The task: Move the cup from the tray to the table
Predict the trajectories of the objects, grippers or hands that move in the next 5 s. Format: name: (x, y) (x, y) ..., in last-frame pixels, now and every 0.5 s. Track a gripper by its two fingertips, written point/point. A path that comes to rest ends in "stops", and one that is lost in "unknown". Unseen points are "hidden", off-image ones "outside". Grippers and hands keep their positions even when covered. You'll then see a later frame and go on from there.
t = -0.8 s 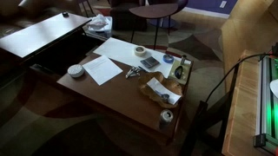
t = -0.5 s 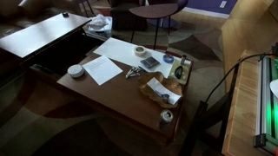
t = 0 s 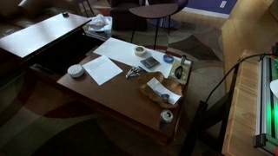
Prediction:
gripper: outside outside (275, 2)/outside (269, 7)/(271, 18) (212, 27)/(198, 36) (203, 35)/(187, 42) (205, 44)/(188, 51) (208, 58)/(191, 66) (205, 67)/(188, 74) (194, 88)/(179, 94) (187, 89)/(172, 94)

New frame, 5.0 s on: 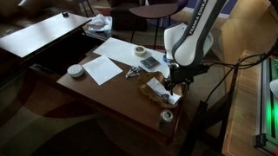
small metal measuring cup: (164, 97) (164, 97) (164, 97) (164, 96) (161, 91) (160, 85) (161, 77) (162, 68) (164, 65) (165, 69) (164, 71)
gripper: (187, 89)/(172, 94) (178, 90)/(166, 95) (174, 92)/(163, 96) (170, 93)/(166, 95) (166, 95)/(165, 96) (163, 86)/(162, 86) (154, 69)/(154, 69) (163, 65)/(163, 65) (166, 64)/(165, 64) (168, 72)/(167, 72) (167, 72)/(163, 72)

